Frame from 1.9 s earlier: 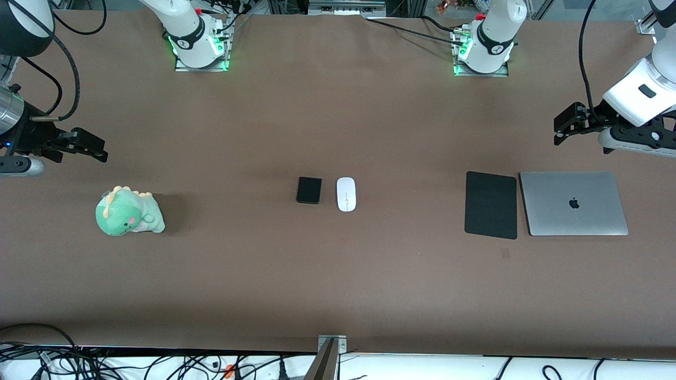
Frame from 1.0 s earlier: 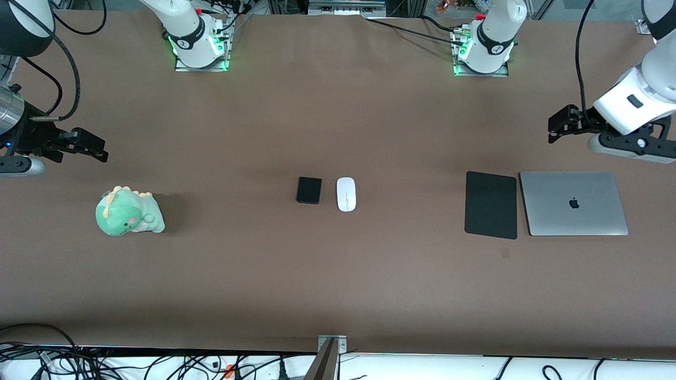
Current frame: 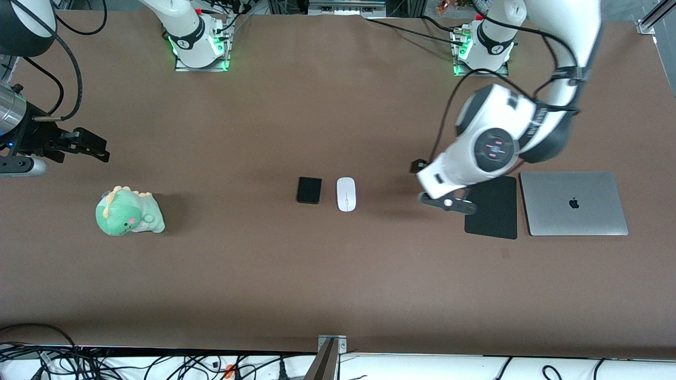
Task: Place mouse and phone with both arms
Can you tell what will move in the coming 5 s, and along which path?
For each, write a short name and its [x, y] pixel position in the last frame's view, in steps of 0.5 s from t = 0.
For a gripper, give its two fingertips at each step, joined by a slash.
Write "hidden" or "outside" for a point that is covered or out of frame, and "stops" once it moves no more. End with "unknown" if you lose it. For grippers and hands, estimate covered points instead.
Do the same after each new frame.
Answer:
white computer mouse: [346, 194] [346, 194] [346, 194] [345, 194] [344, 197] hidden hidden [503, 209] [498, 209] [493, 210] [491, 210]
robot's left gripper: [419, 173]/[450, 180] [349, 179]/[378, 184] [327, 187]/[355, 191] [331, 191]/[358, 195] [334, 196]/[352, 198] [366, 202]/[385, 203] [438, 199]/[459, 203] [490, 211]/[511, 214] [485, 212]/[503, 215] [480, 211]/[503, 214] [489, 212]/[519, 216]
robot's right gripper: [66, 160]/[106, 159] [66, 160]/[106, 159] [66, 160]/[106, 159] [66, 160]/[107, 159] [94, 165]/[133, 163] [102, 158]/[141, 155] [153, 172]/[189, 171] [223, 188]/[255, 193] [275, 196]/[304, 201] [294, 189]/[321, 192] [291, 188]/[318, 190]

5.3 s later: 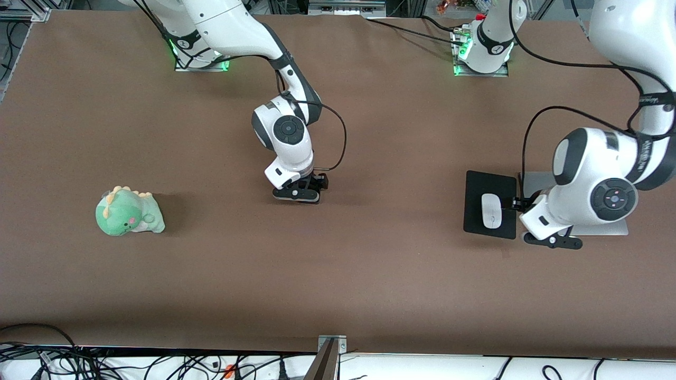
small black phone: [308, 190] [308, 190] [310, 191] [311, 192] [306, 195] [271, 206] [220, 213] [194, 205] stops
robot's left gripper: [506, 205]/[539, 209] [525, 197]/[561, 199] [574, 189]/[611, 189] [574, 160]/[615, 161] [551, 132]/[593, 135] [565, 118]/[607, 120] [555, 149]/[596, 150] [550, 142]/[591, 144] [546, 141]/[587, 143] [552, 139]/[594, 141] [552, 141]/[594, 142]
robot's right gripper: [291, 189]/[318, 191] [293, 191]/[319, 192] [294, 192]/[321, 194] [296, 196]/[322, 197] [296, 196]/[318, 198] [260, 213]/[283, 213] [193, 223]/[218, 221] [181, 213]/[204, 211] [181, 212]/[206, 210] [179, 212]/[207, 210] [159, 216]/[191, 214]

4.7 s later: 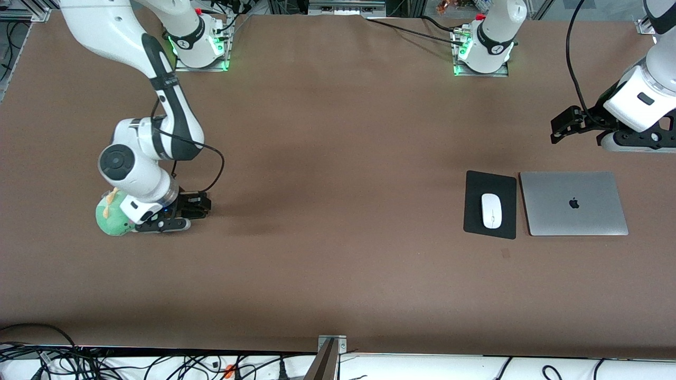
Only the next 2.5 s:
robot's right gripper: [175, 214]/[205, 212] [150, 212]/[183, 210] [125, 193]/[162, 191] [99, 184]/[139, 182] [64, 166]/[105, 169] [49, 151]/[91, 154]

